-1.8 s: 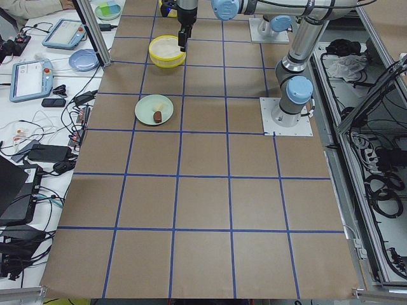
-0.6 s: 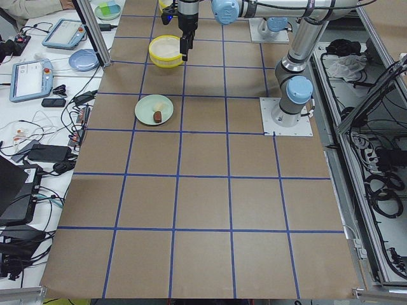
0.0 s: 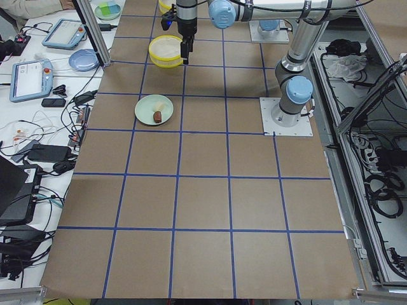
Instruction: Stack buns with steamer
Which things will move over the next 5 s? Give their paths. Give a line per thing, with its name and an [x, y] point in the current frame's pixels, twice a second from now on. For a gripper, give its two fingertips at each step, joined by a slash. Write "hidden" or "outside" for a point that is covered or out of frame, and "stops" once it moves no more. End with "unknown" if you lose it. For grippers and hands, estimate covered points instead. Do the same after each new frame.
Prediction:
robot's left gripper: [186, 65]/[190, 54] [187, 74]/[190, 61] [184, 81]/[186, 68] [179, 81]/[182, 69] [180, 83]/[182, 70] [180, 88]/[182, 75] [172, 95]/[175, 82] [163, 101]/[168, 88] [156, 108]/[163, 96] [157, 112]/[164, 101] [158, 108]/[160, 106]

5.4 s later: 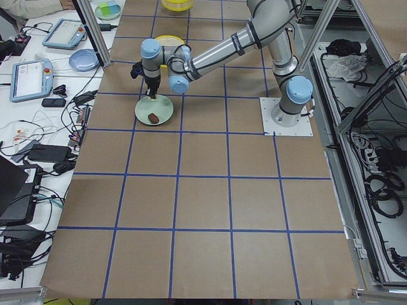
white bun: [153, 97] [157, 70] [160, 51] [158, 51] [157, 50] hidden hidden hidden hidden hidden hidden
yellow steamer tier: [177, 1] [176, 1] [175, 1] [174, 2] [173, 3] [170, 11] [167, 20] [164, 29] [165, 34] [166, 40] [167, 42]
robot's left gripper: [153, 97]/[154, 96] [153, 63]/[153, 61] [164, 50]/[164, 48] [168, 49]/[168, 45] [163, 57]/[165, 44] [155, 79]/[159, 68] [151, 99]/[160, 90] [154, 113]/[164, 104] [154, 120]/[165, 111] [154, 121]/[163, 114] [155, 119]/[157, 118]
robot's right gripper: outside outside outside outside outside outside [172, 8]/[173, 7] [171, 22]/[171, 21] [172, 29]/[173, 29] [174, 32]/[174, 31] [174, 33]/[175, 32]

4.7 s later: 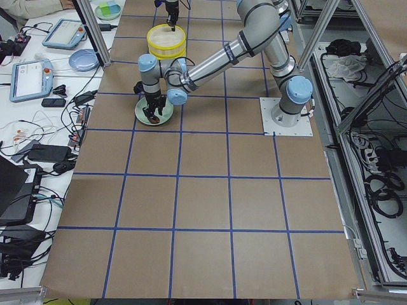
brown bun: [153, 118] [150, 110] [147, 101] [147, 87] [151, 65] [154, 54] [157, 49] [158, 46] [160, 43] stops
robot's left gripper: [154, 121]/[161, 115] [155, 118]/[156, 117] [150, 108]/[151, 107] [147, 87]/[148, 86] [152, 65]/[153, 64] [158, 53]/[158, 52] [160, 49]/[160, 48] [161, 47]/[161, 45] [162, 44]/[162, 42] [167, 37]/[167, 36] [167, 40]/[166, 36]
robot's right gripper: [174, 32]/[175, 31] [174, 33]/[175, 32] [174, 33]/[175, 32] [175, 33]/[175, 32] [175, 34]/[175, 33] [174, 33]/[175, 33] [173, 32]/[174, 32] [172, 33]/[173, 31] [170, 31]/[174, 25] [176, 11]/[181, 3] outside

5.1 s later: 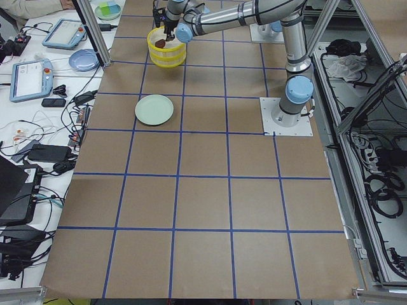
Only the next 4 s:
robot's left gripper: [167, 41]/[166, 35] [164, 39]/[161, 25] [156, 45]/[157, 29] [161, 52]/[163, 36] [180, 60]/[181, 47] [191, 59]/[191, 46] [193, 58]/[193, 45] stops

